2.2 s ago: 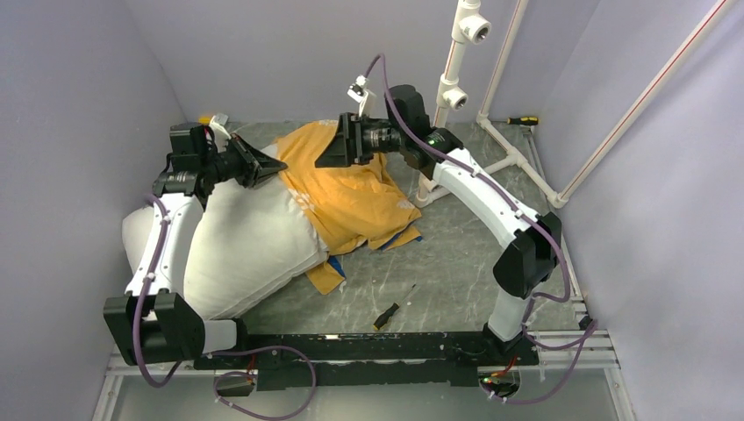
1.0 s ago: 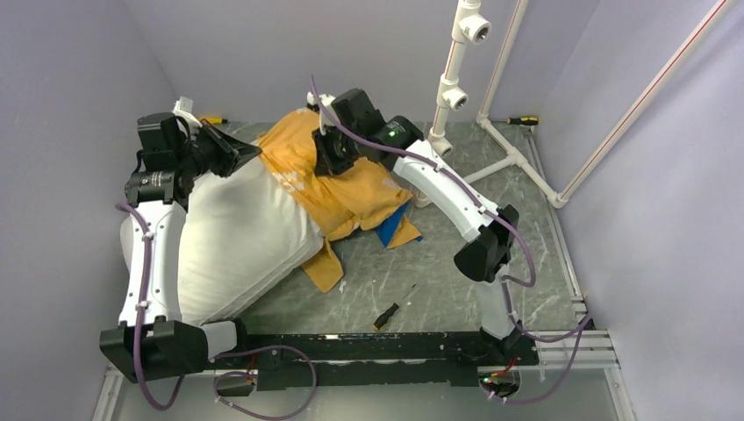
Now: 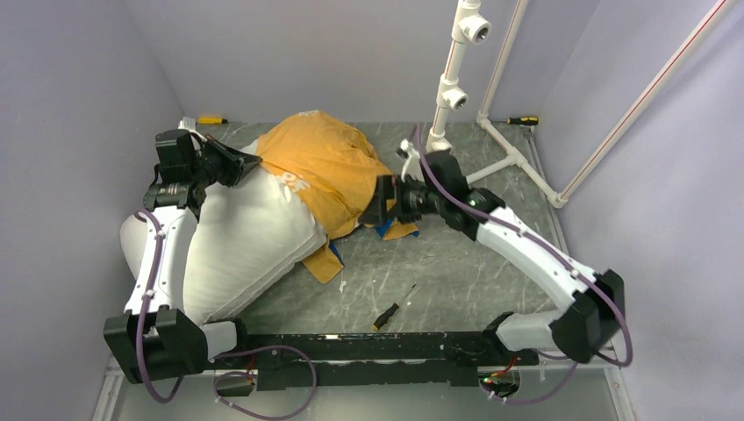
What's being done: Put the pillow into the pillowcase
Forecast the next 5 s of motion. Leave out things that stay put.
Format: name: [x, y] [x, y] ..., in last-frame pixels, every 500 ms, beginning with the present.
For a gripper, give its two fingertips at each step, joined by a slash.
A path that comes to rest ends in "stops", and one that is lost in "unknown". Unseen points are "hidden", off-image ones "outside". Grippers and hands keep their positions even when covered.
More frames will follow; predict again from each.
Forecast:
white pillow: [244, 226] [244, 226] [242, 224] [214, 219] [196, 213] [208, 207] [221, 199] [234, 202] [243, 206] stops
blue and orange pillowcase: [331, 183] [331, 183] [330, 180] [330, 196] [333, 207] [339, 199] [343, 190] [347, 197] stops
robot's left gripper: [258, 158]/[258, 158] [258, 158]/[258, 158] [255, 152]/[255, 152] [254, 133]/[254, 133] [276, 150]/[276, 150] [222, 136]/[259, 129] [264, 172]/[265, 172] [287, 141]/[287, 141] [285, 166]/[285, 166] stops
robot's right gripper: [359, 219]/[384, 216] [342, 270]/[369, 264] [320, 257]/[320, 257] [265, 203]/[265, 203] [272, 211]/[272, 211] [292, 180]/[292, 180] [289, 167]/[289, 167] [263, 138]/[263, 138] [285, 127]/[303, 130] [310, 182]/[339, 160] [331, 178]/[362, 161]

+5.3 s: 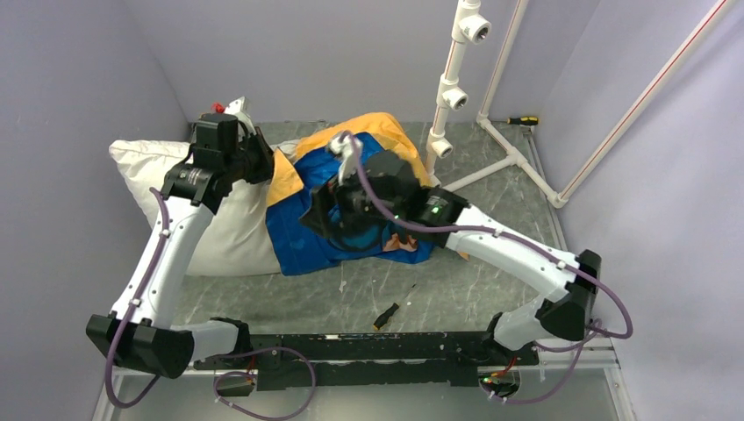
white pillow: [243, 206] [240, 204] [233, 198] [217, 183] [241, 177] [246, 177] [253, 178] [260, 184] [265, 210] [270, 187] [271, 178]
blue and orange pillowcase: [351, 199] [350, 197] [343, 191] [325, 181] [339, 186] [340, 184] [344, 182] [347, 181] [347, 184] [351, 166] [351, 165]
robot's left gripper: [285, 165]/[285, 165] [285, 162]/[285, 162] [277, 150]/[277, 150] [244, 138]/[249, 135] [166, 183]/[211, 170] [176, 192]/[213, 179] [232, 167]/[232, 167] [288, 148]/[288, 148] [306, 179]/[306, 179] [314, 161]/[314, 161] [304, 160]/[304, 160]
robot's right gripper: [301, 219]/[326, 195] [274, 232]/[287, 223] [260, 231]/[261, 231] [237, 224]/[237, 224] [266, 174]/[266, 174] [261, 173]/[261, 173] [273, 141]/[274, 141] [270, 115]/[270, 115] [270, 118]/[270, 119] [271, 111]/[271, 111] [281, 139]/[299, 139]

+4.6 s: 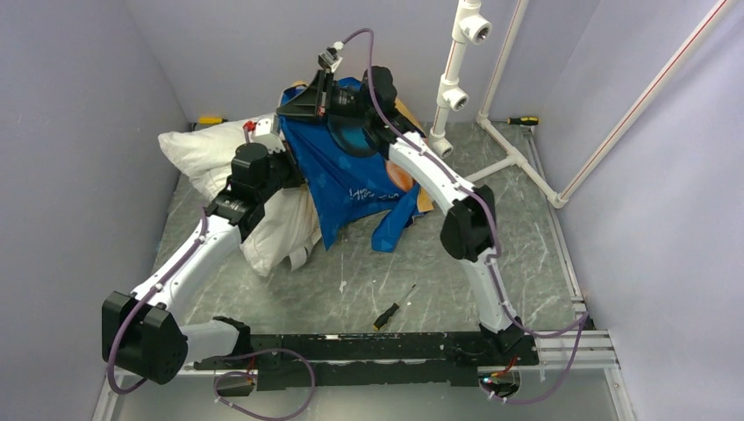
white pillow: [271, 183] [271, 178] [276, 171] [279, 163] [289, 142] [302, 116] [304, 106] [298, 107] [293, 109] [288, 111] [286, 126]
blue and orange pillowcase: [352, 163] [351, 165] [354, 156] [355, 154] [362, 152] [369, 144] [372, 142] [373, 146] [373, 151] [372, 152] [365, 156]
robot's left gripper: [313, 162]/[313, 162] [301, 159]/[301, 159] [303, 150]/[303, 150] [300, 152]/[300, 152] [238, 122]/[268, 104] [197, 202]/[224, 174] [282, 210]/[289, 183] [300, 184]/[310, 162] [285, 176]/[304, 161] [282, 183]/[304, 170] [274, 218]/[298, 203]
robot's right gripper: [274, 113]/[274, 113] [284, 144]/[305, 142] [295, 189]/[326, 174] [297, 185]/[297, 184] [297, 171]/[298, 171] [327, 104]/[328, 105] [331, 91]/[331, 91] [333, 88]/[334, 88] [325, 78]/[337, 89] [298, 117]/[320, 124] [323, 127]/[336, 132]

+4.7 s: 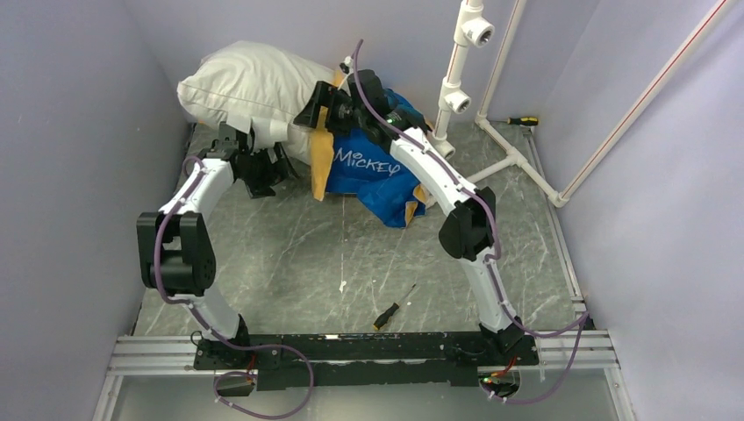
white pillow: [286, 112] [285, 136] [285, 151] [285, 152] [286, 161] [290, 183] [287, 192] [287, 192] [287, 192] [288, 190] [295, 178]
blue and orange pillowcase: [371, 152] [360, 159] [353, 162] [354, 162] [353, 157] [347, 146] [358, 150] [358, 150] [358, 148] [359, 144] [363, 131]
robot's left gripper: [276, 193]/[300, 180] [269, 232]/[295, 218] [241, 182]/[272, 170] [196, 168]/[224, 152] [238, 171]/[238, 171] [279, 193]/[279, 193] [292, 209]/[292, 209] [294, 209]/[294, 209] [294, 209]/[294, 209] [292, 205]/[292, 205] [287, 186]/[287, 186]
robot's right gripper: [298, 121]/[321, 128] [330, 119]/[330, 119] [309, 140]/[324, 147] [295, 142]/[303, 147] [291, 125]/[291, 125] [267, 128]/[267, 128] [284, 144]/[306, 149] [355, 209]/[385, 206] [344, 229]/[372, 228] [354, 207]/[355, 207] [327, 172]/[328, 172]

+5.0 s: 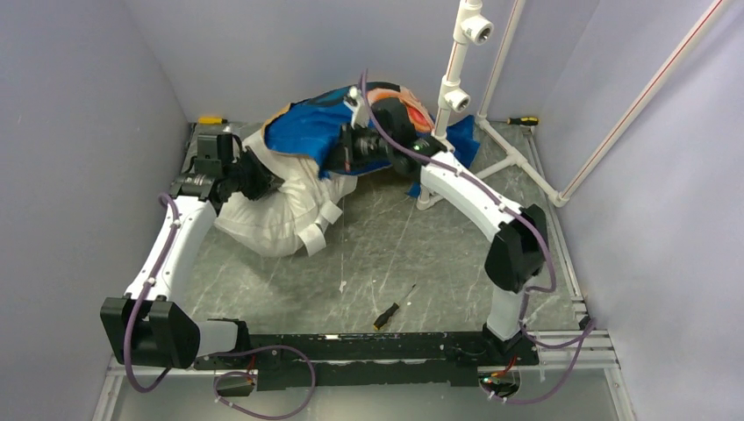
white pillow: [295, 177] [299, 174] [302, 172] [297, 164] [293, 160] [291, 156] [290, 150] [287, 147] [285, 138] stops
blue and orange pillowcase: [364, 130] [369, 143] [374, 156] [379, 152] [382, 152] [386, 152] [386, 149] [377, 142] [365, 139] [359, 142] [357, 145]
white PVC pipe frame: [501, 116] [507, 120] [514, 123] [525, 130] [519, 127] [514, 123] [515, 122] [518, 120] [530, 120] [520, 122] [514, 123]
robot's left gripper: [286, 183]/[286, 183] [278, 142]/[278, 142] [262, 125]/[269, 121] [257, 136]/[286, 132] [329, 168]/[344, 165] [347, 157]/[355, 154] [356, 137]/[356, 137] [331, 137]/[331, 137] [298, 100]/[298, 100] [290, 107]/[290, 107] [286, 109]/[286, 109]
robot's right gripper: [320, 167]/[321, 167] [264, 155]/[264, 156] [281, 134]/[281, 134] [305, 118]/[306, 119] [312, 117]/[312, 117] [316, 111]/[316, 111] [318, 101]/[318, 101] [325, 87]/[327, 95] [339, 51]/[354, 60] [330, 67]/[347, 69] [309, 114]/[334, 101]

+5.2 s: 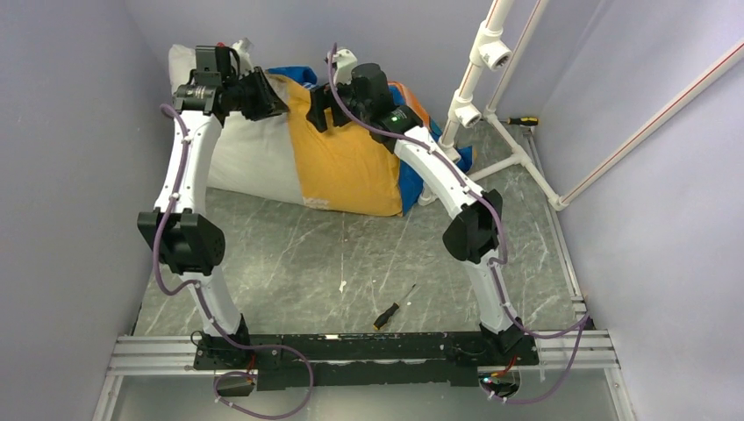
white pillow: [285, 137] [293, 134] [292, 134] [290, 132] [289, 134] [274, 143] [266, 145] [267, 139] [272, 146] [284, 140] [277, 136]
blue and orange pillowcase: [358, 145] [365, 143] [366, 143] [363, 141] [365, 147] [348, 156] [339, 155] [340, 147] [343, 150] [347, 150] [351, 143]
robot's left gripper: [281, 111]/[287, 108] [281, 158]/[296, 148] [320, 170]/[327, 165] [313, 166]/[313, 166] [300, 168]/[300, 168] [268, 129]/[268, 129] [269, 120]/[269, 120] [265, 103]/[265, 103] [243, 122]/[262, 110] [232, 187]/[254, 164] [279, 218]/[287, 197]
robot's right gripper: [310, 117]/[334, 104] [325, 109]/[349, 102] [327, 105]/[351, 101] [320, 95]/[343, 89] [276, 92]/[288, 91] [305, 97]/[324, 99] [335, 136]/[361, 137] [344, 170]/[369, 173] [311, 155]/[331, 155] [310, 173]/[319, 175] [323, 151]/[327, 154]

